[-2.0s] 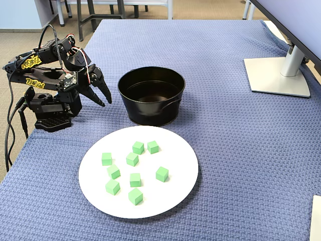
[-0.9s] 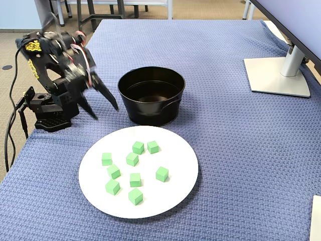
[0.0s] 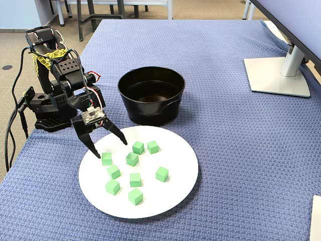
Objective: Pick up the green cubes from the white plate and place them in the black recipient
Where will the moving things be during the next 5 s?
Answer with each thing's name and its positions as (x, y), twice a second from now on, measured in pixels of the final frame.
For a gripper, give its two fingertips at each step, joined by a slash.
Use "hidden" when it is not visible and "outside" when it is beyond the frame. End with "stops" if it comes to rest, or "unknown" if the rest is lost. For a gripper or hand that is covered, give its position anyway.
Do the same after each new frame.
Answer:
green cube: (107, 159) (107, 159) (107, 159) (106, 158) (104, 157) (108, 125) (138, 73) (162, 101) stops
gripper: (103, 160)/(122, 152) (99, 158)/(115, 157) (101, 165)/(115, 164) (101, 165)/(109, 164) (103, 163)/(105, 163) (104, 129)/(106, 129) (139, 69)/(141, 68) (135, 82)/(146, 75) (123, 138)/(123, 138) (101, 155)/(117, 148) (103, 166)/(117, 158)

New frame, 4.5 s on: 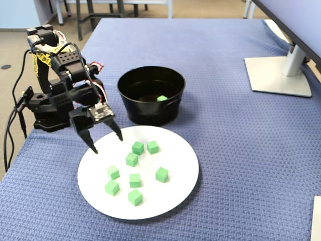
green cube: (113, 172) (113, 172) (113, 172) (112, 172) (110, 161) (122, 101) (144, 81) (146, 94) (147, 99) stops
gripper: (101, 155)/(117, 148) (103, 166)/(117, 158) (104, 175)/(116, 169) (105, 181)/(115, 177) (105, 176)/(107, 175) (124, 96)/(126, 95) (139, 73)/(153, 61) (130, 122)/(139, 117) (123, 146)/(132, 144) (120, 155)/(126, 157) (126, 158)/(138, 162)

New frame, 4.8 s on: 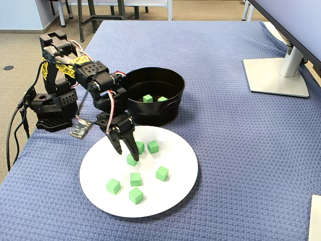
green cube: (132, 159) (131, 159) (130, 158) (129, 158) (128, 132) (141, 101) (149, 91) (150, 105) stops
gripper: (123, 157)/(132, 161) (128, 159)/(139, 163) (127, 161)/(137, 164) (127, 160)/(129, 161) (127, 139)/(129, 139) (137, 66)/(138, 65) (144, 77)/(163, 65) (130, 117)/(145, 110) (120, 144)/(131, 136) (131, 148)/(139, 141) (137, 144)/(144, 136)

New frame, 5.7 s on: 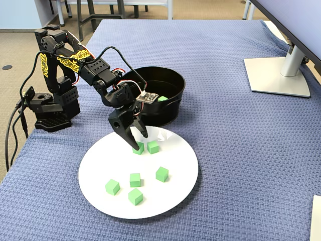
green cube: (138, 148) (138, 149) (138, 128) (140, 100) (146, 98) (149, 102) stops
gripper: (141, 151)/(147, 144) (140, 156)/(143, 152) (143, 141)/(144, 139) (141, 85)/(142, 84) (148, 81)/(157, 68) (140, 135)/(157, 124) (139, 159)/(154, 152) (152, 146)/(165, 142) (151, 142)/(162, 139) (145, 150)/(153, 152) (140, 145)/(146, 151)

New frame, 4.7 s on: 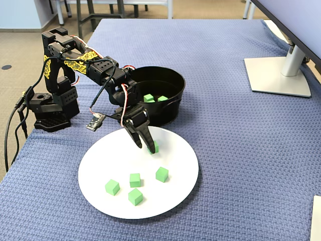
green cube: (153, 147) (153, 147) (153, 147) (153, 147) (153, 147) (153, 147) (152, 147) (149, 138) (142, 102) (154, 89) (160, 94)
gripper: (144, 150)/(151, 153) (142, 143)/(148, 148) (147, 147)/(153, 155) (147, 144)/(153, 151) (150, 144)/(155, 150) (151, 147)/(156, 153) (152, 147)/(155, 150) (148, 143)/(149, 144) (137, 99)/(138, 99) (153, 80)/(155, 79) (153, 83)/(167, 77)

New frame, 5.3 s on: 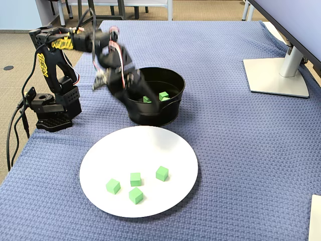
green cube: (135, 180) (135, 180) (135, 180) (135, 180) (135, 180) (135, 180) (135, 180) (133, 180) (130, 177) (132, 144) (137, 103)
gripper: (143, 117)/(154, 112) (124, 162)/(138, 157) (123, 152)/(134, 154) (124, 165)/(138, 167) (125, 169)/(139, 170) (128, 175)/(142, 176) (127, 182)/(141, 182) (128, 185)/(140, 185) (128, 184)/(130, 184) (122, 156)/(124, 156) (151, 80)/(152, 79)

